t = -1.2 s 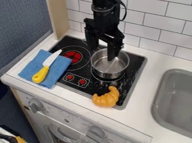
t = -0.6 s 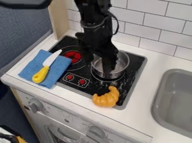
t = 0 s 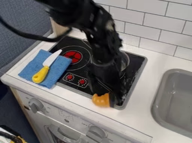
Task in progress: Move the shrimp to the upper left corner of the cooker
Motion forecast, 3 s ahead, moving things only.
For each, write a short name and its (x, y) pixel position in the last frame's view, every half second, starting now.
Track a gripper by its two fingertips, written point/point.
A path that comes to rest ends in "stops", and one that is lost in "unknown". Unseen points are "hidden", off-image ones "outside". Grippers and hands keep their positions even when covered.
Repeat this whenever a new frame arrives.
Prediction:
orange toy croissant: (107, 98) (109, 101) (102, 88) (83, 49) (74, 40) (70, 42) (68, 43)
black robot gripper: (94, 92)/(113, 107) (102, 97)/(119, 113) (97, 84)/(113, 98) (81, 46)/(94, 55) (73, 38)/(85, 45) (68, 40)/(80, 46) (65, 41)/(77, 47)

